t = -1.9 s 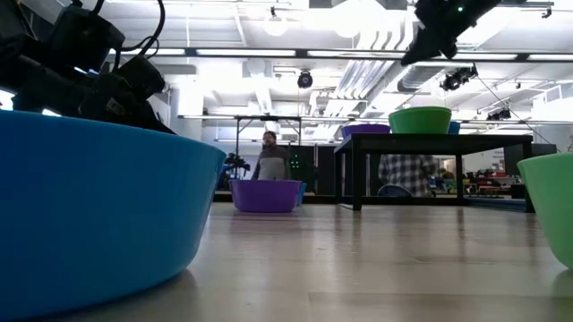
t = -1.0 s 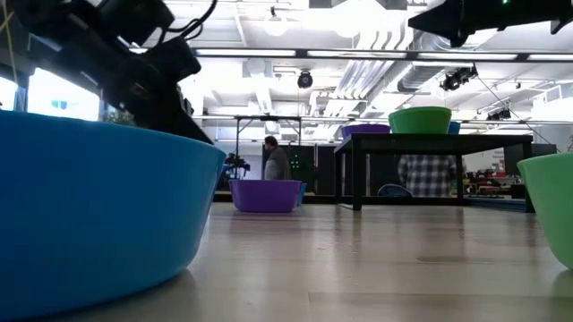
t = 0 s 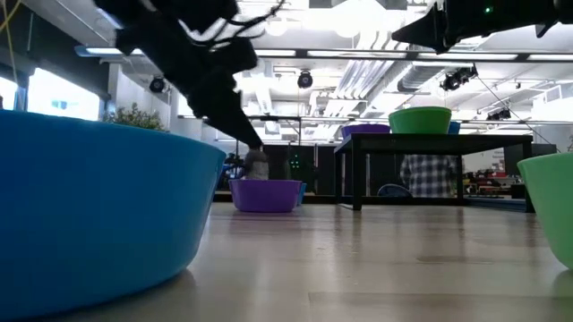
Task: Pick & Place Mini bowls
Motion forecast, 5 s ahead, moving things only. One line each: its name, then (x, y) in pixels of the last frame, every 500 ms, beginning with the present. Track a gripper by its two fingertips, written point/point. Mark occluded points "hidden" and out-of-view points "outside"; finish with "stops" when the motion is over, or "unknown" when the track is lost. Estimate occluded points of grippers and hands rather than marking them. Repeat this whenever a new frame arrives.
purple bowl: (265, 196) (265, 196) (252, 194) (320, 180) (346, 180) (345, 189) (344, 198) (344, 198) (344, 198) (336, 189) (335, 195)
robot's left gripper: (260, 146)/(261, 148) (258, 183)/(259, 188) (258, 199)/(258, 199) (331, 161)/(331, 162) (356, 189)/(356, 190) (336, 166)/(335, 166) (303, 125)/(303, 125) (234, 108)/(234, 108) (227, 119)/(227, 119) (225, 124)/(225, 124) (224, 128)/(224, 128)
robot's right gripper: (391, 36)/(391, 36) (391, 39)/(391, 39) (391, 39)/(391, 39) (391, 39)/(391, 39) (391, 42)/(391, 42) (391, 43)/(391, 43) (391, 45)/(391, 45) (397, 42)/(397, 42) (385, 85)/(381, 84) (364, 154)/(355, 148) (360, 192)/(356, 188)

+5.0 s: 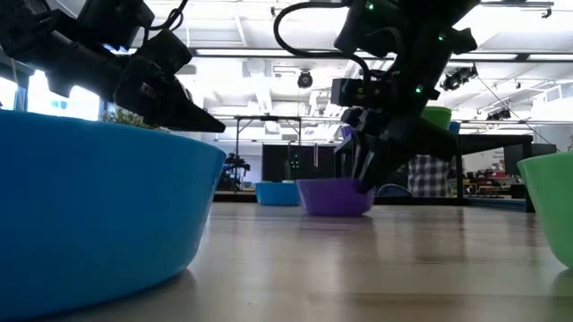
purple bowl: (336, 197) (337, 198) (345, 156) (354, 100) (363, 49) (363, 101) (367, 117) stops
robot's right gripper: (359, 191)/(355, 187) (356, 191)/(351, 187) (356, 159)/(356, 158) outside (357, 40)/(357, 40) (357, 95)/(357, 95) (361, 111)/(361, 111) stops

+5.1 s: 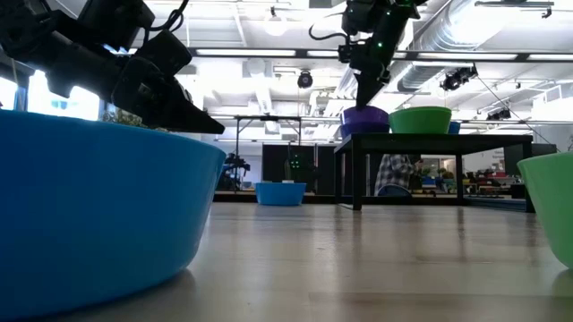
purple bowl: (364, 118) (364, 126) stops
robot's left gripper: (223, 129)/(223, 129) (223, 129)/(223, 129) (223, 129)/(223, 129) (223, 129)/(223, 129) (220, 126)/(220, 126) (214, 126)/(214, 126) (203, 105)/(198, 101) (196, 99)/(185, 90) (195, 98)/(183, 88) (202, 81)/(186, 67) (214, 76)/(194, 55)
robot's right gripper: (358, 109)/(359, 109) (358, 115)/(358, 115) (347, 83)/(347, 83) (364, 49)/(364, 49) (374, 33)/(374, 33) (374, 33)/(374, 33) (374, 44)/(374, 44) stops

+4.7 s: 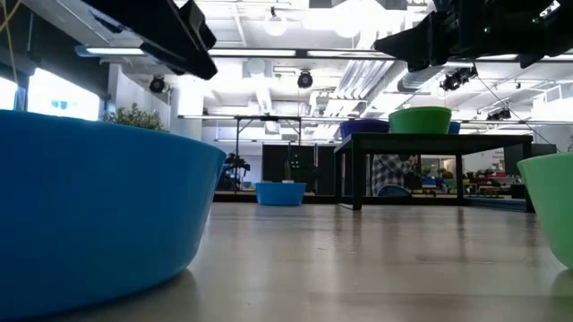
blue bowl: (82, 213) (82, 213) (82, 213) (82, 213) (82, 213) (75, 211) (98, 203) (180, 190) (263, 177) (312, 173) (312, 183)
robot's left gripper: (210, 73)/(192, 54) (214, 76)/(193, 56) (204, 70)/(171, 36) (179, 114)/(131, 82) (146, 190)/(90, 177) (105, 199)/(102, 199) (188, 180)/(188, 179) (290, 161)/(291, 161) (299, 162)/(300, 162) (298, 163)/(298, 163) (296, 181)/(297, 181)

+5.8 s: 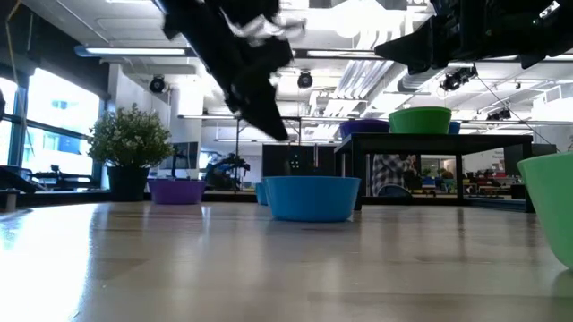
blue bowl: (312, 199) (312, 199) (312, 199) (312, 199) (312, 199) (312, 199) (312, 199) (316, 176) (367, 83) (424, 59) (438, 94)
robot's left gripper: (282, 141)/(285, 141) (226, 139)/(226, 138) (209, 143)/(209, 143) (208, 144)/(208, 144) stops
robot's right gripper: (375, 50)/(375, 50) (373, 46)/(373, 46) (356, 82)/(355, 82) (351, 113)/(346, 110) (334, 112)/(330, 109) (323, 168)/(315, 160) (323, 196)/(318, 191) (323, 181)/(322, 180) (383, 42)/(383, 43) (415, 54)/(415, 54) (428, 90)/(428, 90)

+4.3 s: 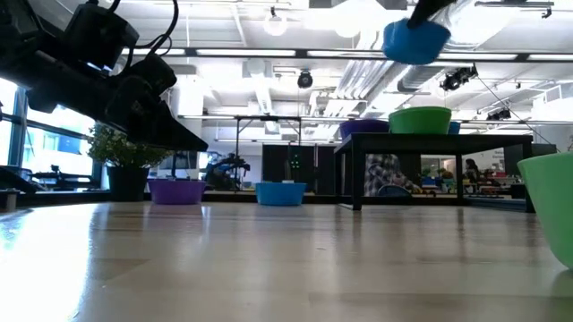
blue bowl: (415, 42) (438, 83) (438, 109) (436, 125) stops
robot's left gripper: (207, 147)/(207, 147) (207, 147)/(207, 147) (207, 147)/(207, 147) (207, 147)/(207, 147) (207, 147)/(207, 147) (203, 153)/(203, 153) (189, 146)/(189, 146) outside outside outside outside
robot's right gripper: (409, 30)/(409, 30) (425, 77)/(425, 77) (429, 103)/(429, 103) (424, 117)/(424, 117) (424, 97)/(426, 97) (392, 49)/(393, 50) (394, 47)/(394, 47) (404, 31)/(404, 31) (399, 38)/(399, 38) stops

